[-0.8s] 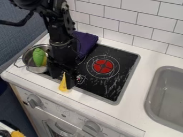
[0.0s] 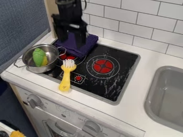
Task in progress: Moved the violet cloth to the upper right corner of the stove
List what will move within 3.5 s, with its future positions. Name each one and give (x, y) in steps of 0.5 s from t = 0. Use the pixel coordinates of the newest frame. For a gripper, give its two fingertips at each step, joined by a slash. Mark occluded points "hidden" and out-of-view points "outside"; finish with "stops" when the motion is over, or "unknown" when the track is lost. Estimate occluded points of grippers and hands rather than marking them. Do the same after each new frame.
violet cloth: (77, 45) (77, 45) (77, 45) (78, 45) (81, 47) (93, 50) (111, 55) (125, 59)
black robot gripper: (63, 41)/(80, 47) (65, 41)/(81, 46) (66, 40)/(82, 45) (67, 40)/(83, 45) (71, 42)/(87, 47) (83, 46)/(100, 51) (100, 51)/(118, 56) (113, 55)/(132, 61)

